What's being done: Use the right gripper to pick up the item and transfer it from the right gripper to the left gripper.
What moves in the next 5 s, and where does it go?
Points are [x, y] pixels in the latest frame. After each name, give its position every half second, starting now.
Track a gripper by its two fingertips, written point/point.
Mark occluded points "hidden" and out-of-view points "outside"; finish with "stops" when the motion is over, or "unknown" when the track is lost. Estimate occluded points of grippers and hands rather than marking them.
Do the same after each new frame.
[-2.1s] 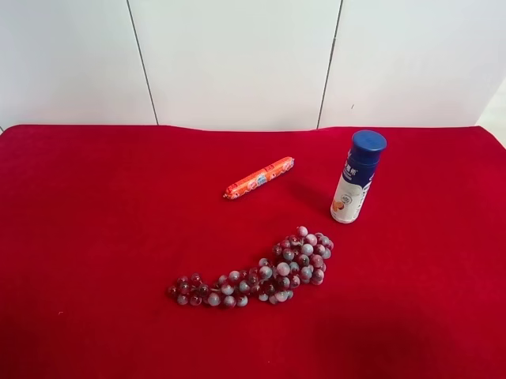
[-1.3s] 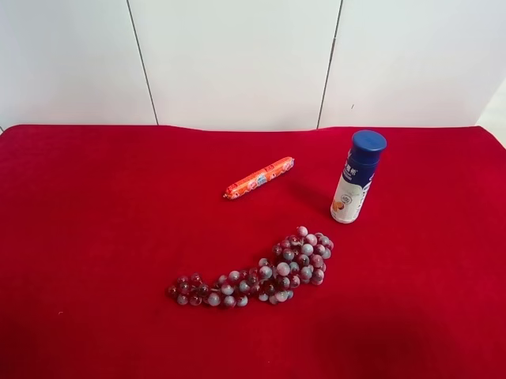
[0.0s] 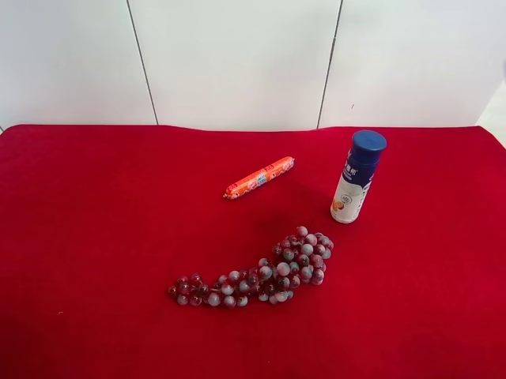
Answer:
blue and white yogurt bottle: [357, 177] [357, 177] [357, 177] [357, 177] [357, 177] [360, 178] [360, 179] [340, 160] [320, 142] [271, 140] [232, 135]
right gripper: outside [394, 139]/[473, 128] [368, 155]/[436, 147] [351, 162]/[414, 155] [335, 167]/[395, 160] [342, 168]/[388, 163] [351, 166]/[382, 163] [330, 145]/[364, 142] [309, 123]/[346, 120] [258, 123]/[299, 118] [222, 112]/[263, 114]

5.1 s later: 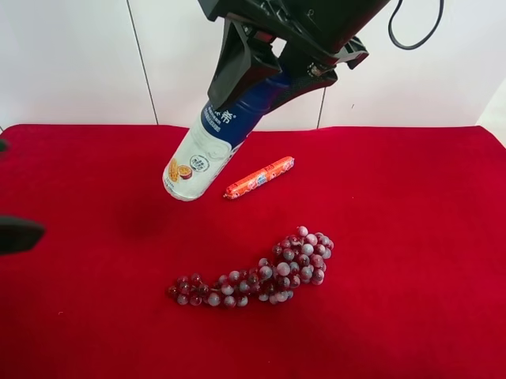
blue and white yogurt bottle: [226, 133] [223, 131] [203, 137] [183, 144] [171, 147] [171, 145] [174, 142] stops
right gripper: [217, 110]/[258, 113] [214, 108]/[255, 107] [199, 115]/[238, 109] [184, 122]/[220, 111] [172, 122]/[210, 108] [165, 118]/[205, 105] [160, 115]/[202, 103] [169, 149]/[219, 94] [196, 144]/[254, 80] [293, 73]/[352, 20] outside
left gripper: [44, 231]/[8, 145] [126, 239]/[100, 155] [141, 244]/[116, 156] [156, 249]/[132, 157] [170, 253]/[141, 157] [176, 243]/[146, 161] [178, 225]/[152, 167] [180, 217]/[155, 168] stops

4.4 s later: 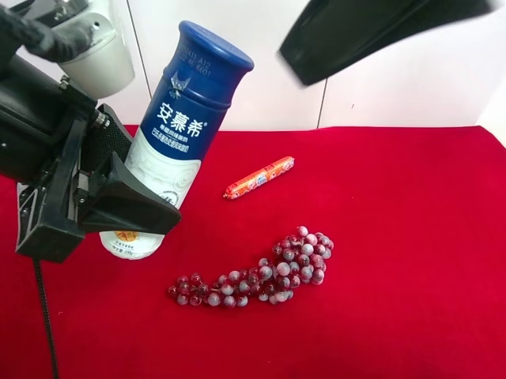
blue and white yogurt bottle: [176, 140] [176, 140] [176, 140] [176, 140] [176, 139] [177, 136] [179, 130] [179, 97] [149, 81] [81, 128] [53, 186]
left gripper: [180, 217]/[155, 168] [181, 217]/[155, 168] [181, 217]/[156, 168] [181, 217]/[156, 168] [182, 217]/[156, 168] [183, 214]/[158, 165] [185, 207]/[160, 160] [193, 169]/[170, 132] [172, 134]/[153, 112] [102, 162]/[90, 145] [73, 209]/[59, 196]

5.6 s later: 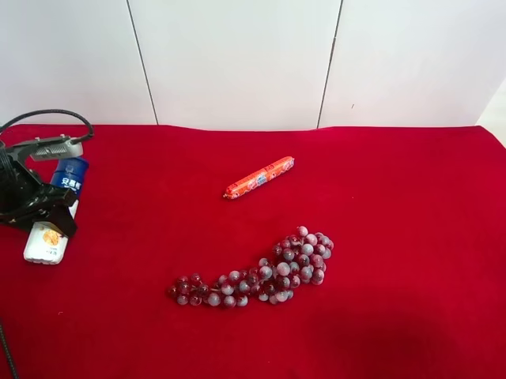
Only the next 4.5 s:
blue and white yogurt bottle: [58, 211] [74, 227] [88, 238] stops
left gripper: [74, 232]/[53, 221] [90, 232]/[51, 236] [101, 230]/[49, 243] [83, 190]/[27, 203] outside outside outside outside outside outside

